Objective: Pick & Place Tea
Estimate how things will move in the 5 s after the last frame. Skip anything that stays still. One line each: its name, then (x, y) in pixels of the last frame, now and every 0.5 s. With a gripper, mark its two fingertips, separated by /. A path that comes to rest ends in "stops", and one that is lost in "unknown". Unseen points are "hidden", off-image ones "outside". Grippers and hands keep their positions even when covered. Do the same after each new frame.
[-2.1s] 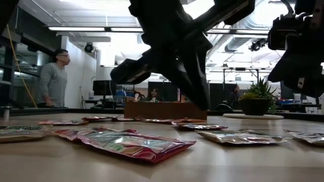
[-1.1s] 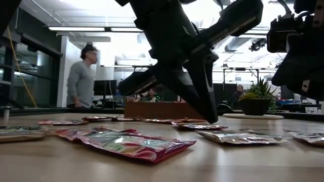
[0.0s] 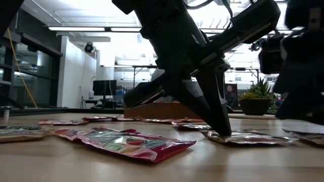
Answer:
beige foil tea packet: (248, 138) (247, 136) (240, 134) (241, 133) (244, 133) (247, 134) (254, 127) (245, 86) (220, 52) (197, 45) (191, 48)
robot's left gripper: (220, 130)/(220, 130) (219, 130)/(219, 130) (211, 136)/(211, 136) (212, 136)/(212, 136) (219, 134)/(219, 134) (212, 111)/(224, 106) (168, 66)/(181, 59) (143, 10)/(151, 3) outside (123, 26)/(126, 17) (131, 31)/(133, 21)
robot's right gripper: (277, 93)/(279, 117) (256, 117)/(259, 144) (260, 131)/(262, 152) (263, 144)/(263, 145) (261, 134)/(261, 134) (269, 138)/(269, 138) (275, 135)/(275, 135) (254, 74)/(254, 74) (230, 56)/(230, 56) (207, 44)/(207, 44) (204, 45)/(204, 45)

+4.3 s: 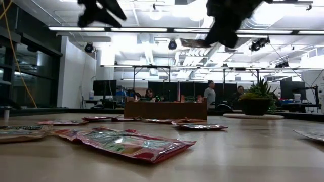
beige foil tea packet: (199, 44) (194, 47) (188, 49) (186, 51) (183, 52) (180, 52) (179, 51) (178, 50) (176, 50) (173, 52) (171, 54)
robot's left gripper: (122, 17)/(126, 9) (130, 24)/(132, 14) (143, 27)/(144, 17) (166, 19)/(166, 9) (178, 20)/(178, 10) (177, 23)/(177, 13) (174, 34)/(176, 26) (174, 36)/(175, 28) (174, 34)/(175, 26) (175, 35)/(176, 28) (175, 32)/(175, 32)
robot's right gripper: (204, 43)/(204, 43) (211, 46)/(211, 46) (193, 42)/(193, 42) (189, 44)/(189, 44) (190, 46)/(190, 46) (186, 45)/(186, 45) (185, 45)/(185, 45) (187, 45)/(187, 45) (182, 43)/(182, 43) (178, 42)/(178, 42) (178, 42)/(178, 42)

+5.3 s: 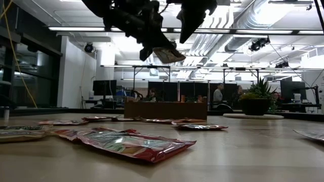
beige foil tea packet: (169, 55) (167, 52) (162, 51) (151, 64) (147, 83) (146, 92) (145, 97) (145, 99) (146, 101) stops
robot's left gripper: (174, 37)/(174, 37) (171, 43)/(171, 43) (162, 35)/(162, 35) (149, 49)/(149, 49) (149, 66)/(149, 66) (147, 77)/(147, 77) (146, 79)/(146, 79) (145, 78)/(148, 74) (156, 57)/(158, 51) (142, 32)/(143, 27) (133, 19)/(133, 15)
robot's right gripper: (181, 43)/(181, 43) (193, 22)/(193, 24) (196, 10)/(197, 15) (197, 11)/(198, 15) (196, 11)/(198, 15) (196, 11)/(198, 15) (196, 11)/(198, 15) (196, 11)/(198, 15) (198, 10)/(199, 14) (201, 9)/(202, 14) (216, 31)/(216, 38)

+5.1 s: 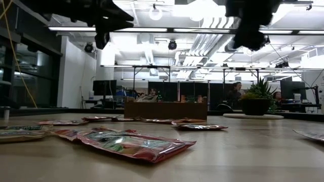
robot's left gripper: (133, 13)/(133, 8) outside outside (312, 7)/(312, 6) outside outside outside outside (321, 162)/(321, 162) stops
robot's right gripper: (233, 40)/(232, 47) (271, 54)/(268, 62) (288, 63)/(285, 70) (291, 62)/(288, 70) (277, 60)/(274, 69) (284, 69)/(283, 78) (297, 66)/(295, 75) (318, 61)/(314, 73) outside outside outside

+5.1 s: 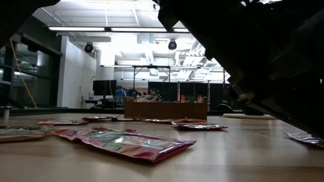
beige foil tea packet: (317, 140) (318, 139) (312, 137) (312, 124) (279, 64) (257, 14) (236, 6) (226, 6) (223, 5) (221, 5) (213, 19)
robot's left gripper: (320, 161)/(320, 161) (320, 160)/(320, 160) (300, 127)/(307, 128) (228, 93)/(232, 92) (207, 30)/(211, 25) outside outside outside outside outside outside
robot's right gripper: outside outside outside outside (288, 54)/(288, 54) (266, 5)/(266, 5) outside outside outside outside outside

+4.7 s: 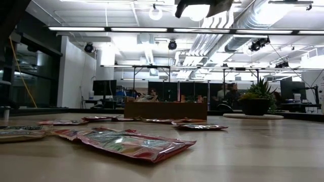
beige foil tea packet: (221, 5) (208, 29) (189, 20) (174, 34) (161, 64) (147, 84) (141, 93) (143, 100) stops
robot's left gripper: outside (204, 8)/(204, 8) (185, 5)/(185, 5) (177, 3)/(177, 3) (160, 49)/(160, 49) (143, 70)/(143, 70) (139, 75)/(139, 75) (142, 85)/(142, 85) (141, 88)/(143, 85) (146, 71)/(148, 67) (141, 48)/(144, 41)

